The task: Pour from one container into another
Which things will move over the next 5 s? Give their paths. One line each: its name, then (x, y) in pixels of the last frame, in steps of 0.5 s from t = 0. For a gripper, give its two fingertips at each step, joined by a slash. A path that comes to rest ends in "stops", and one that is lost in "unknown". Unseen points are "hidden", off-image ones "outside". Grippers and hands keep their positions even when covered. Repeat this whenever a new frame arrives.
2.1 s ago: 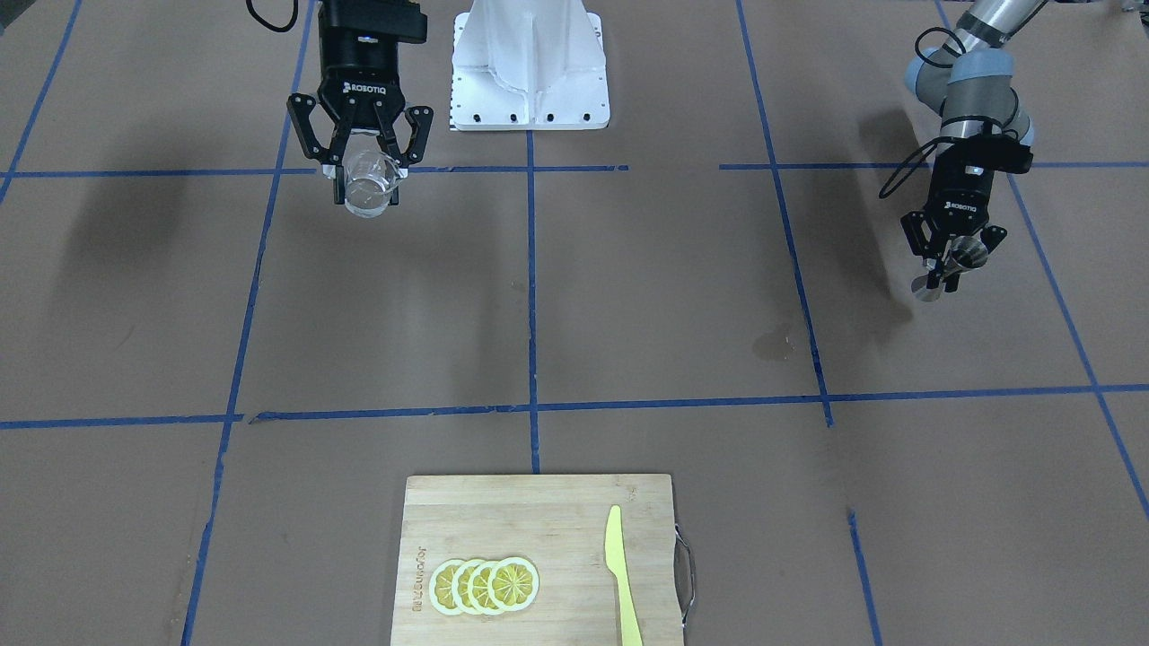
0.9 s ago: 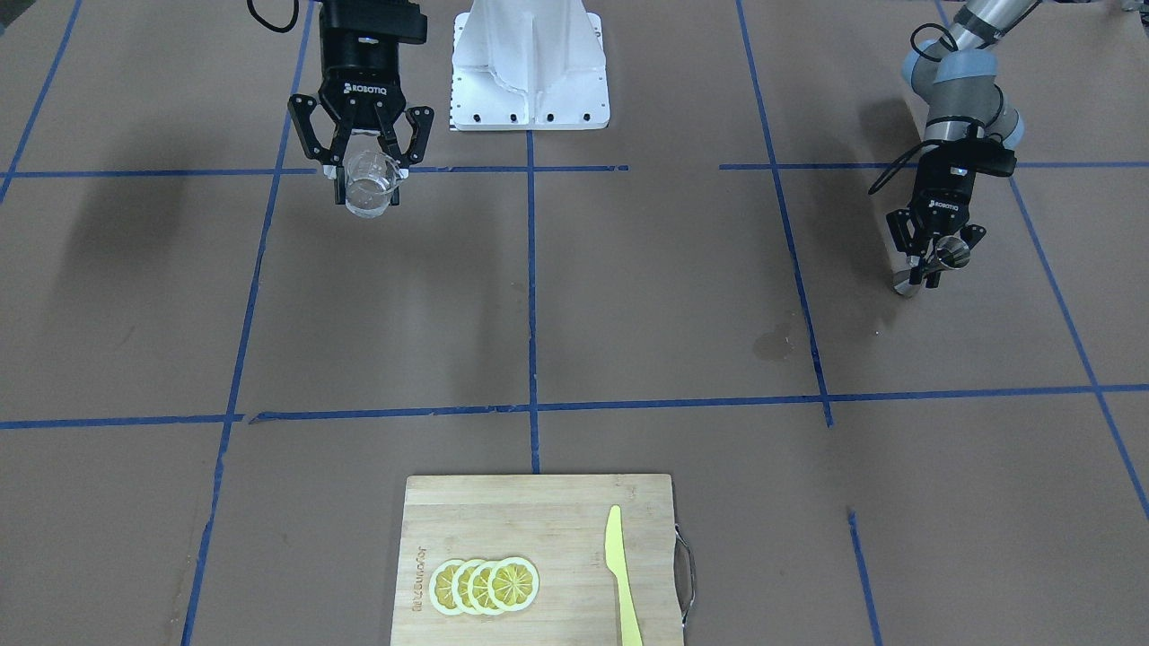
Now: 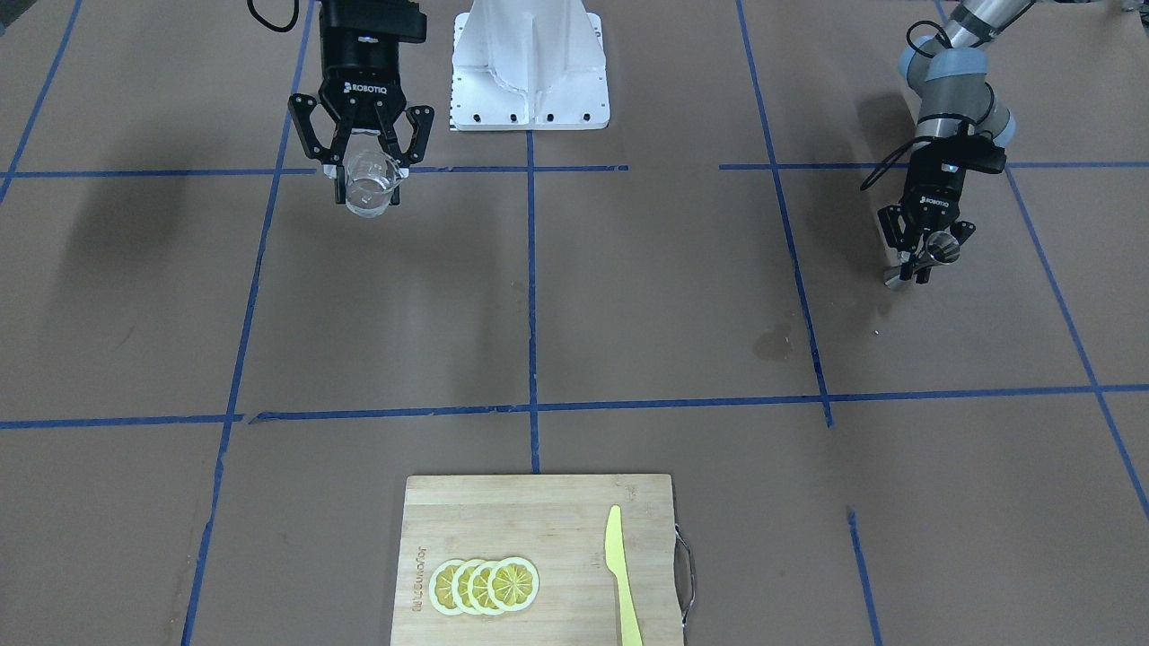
clear glass cup: (368, 181) (368, 181) (368, 180) (367, 180) (364, 185) (360, 189) (353, 194) (337, 203) (311, 226) (286, 249) (262, 271)
robot's left gripper: (920, 285)/(907, 283) (939, 283)/(896, 275) (949, 275)/(891, 262) (963, 248)/(905, 231) (960, 223)/(905, 201) (979, 203)/(926, 179) (1048, 230)/(989, 207) (1133, 281)/(1065, 261) outside/(1100, 295) outside/(1138, 303) outside/(1147, 301)
robot's right gripper: (389, 209)/(341, 208) (390, 208)/(342, 207) (390, 207)/(342, 207) (390, 207)/(342, 206) (390, 207)/(343, 206) (383, 214)/(336, 212) (374, 221)/(329, 219) (353, 238)/(310, 236) (323, 272)/(283, 271) (288, 289)/(250, 289) (285, 293)/(249, 294)

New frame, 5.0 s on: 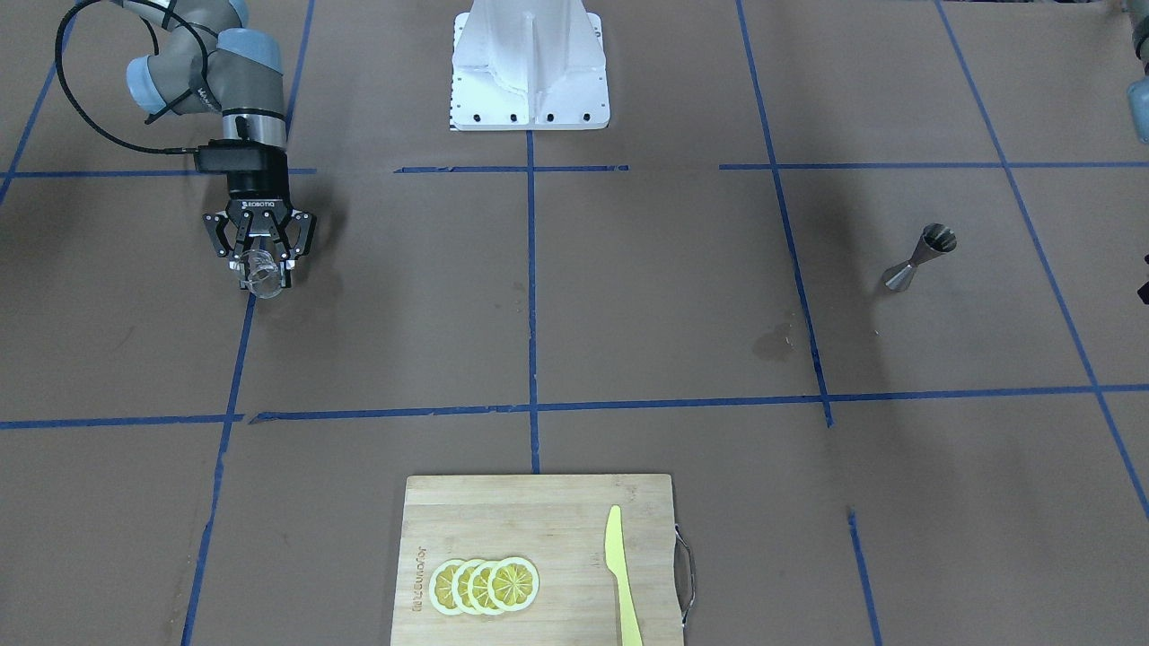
clear glass cup: (262, 271) (258, 269) (249, 268) (230, 271) stops
robot's right gripper: (284, 293)/(248, 294) (286, 290)/(251, 291) (271, 289)/(236, 290) (252, 291)/(217, 293) (251, 292)/(213, 293) (265, 281)/(202, 285) (269, 258)/(206, 265) (245, 217)/(182, 227) (206, 210)/(142, 219) (164, 219)/(97, 230) (80, 236)/(10, 252)

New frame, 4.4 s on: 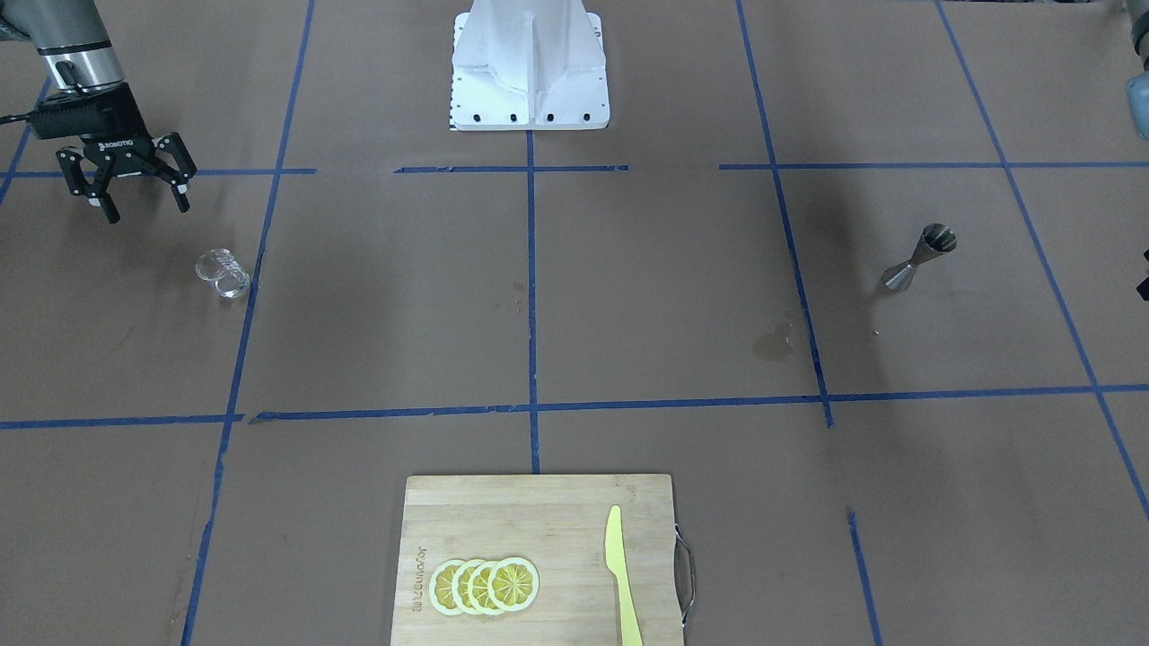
robot's left gripper: outside/(1147, 298) outside/(1147, 295) outside outside outside outside outside outside outside outside outside
robot's right gripper: (175, 217)/(108, 228) (101, 231)/(32, 247) outside outside outside outside outside outside outside stops

